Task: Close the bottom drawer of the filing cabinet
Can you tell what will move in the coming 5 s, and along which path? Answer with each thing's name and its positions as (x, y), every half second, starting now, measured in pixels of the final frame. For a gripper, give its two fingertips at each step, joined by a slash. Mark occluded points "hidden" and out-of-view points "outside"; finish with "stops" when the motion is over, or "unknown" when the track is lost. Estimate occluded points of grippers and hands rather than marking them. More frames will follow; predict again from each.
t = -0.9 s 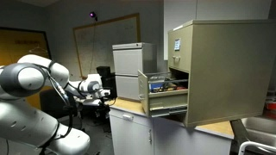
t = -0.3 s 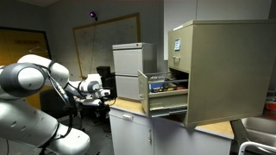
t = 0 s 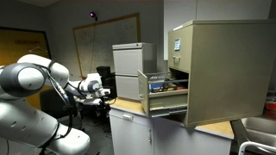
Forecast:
olive metal filing cabinet drawer: (162, 93) (162, 93) (162, 93) (163, 93) (163, 93) (166, 93) (170, 92) (174, 91) (177, 90) stops
gripper: (108, 115)/(99, 114) (110, 105)/(103, 106) (115, 98)/(114, 99) (126, 90)/(126, 90) (139, 81)/(139, 81) (145, 81)/(145, 82) (156, 79)/(156, 79) (163, 78)/(163, 78) (170, 77)/(170, 77) (173, 76)/(173, 76) (173, 76)/(173, 76)

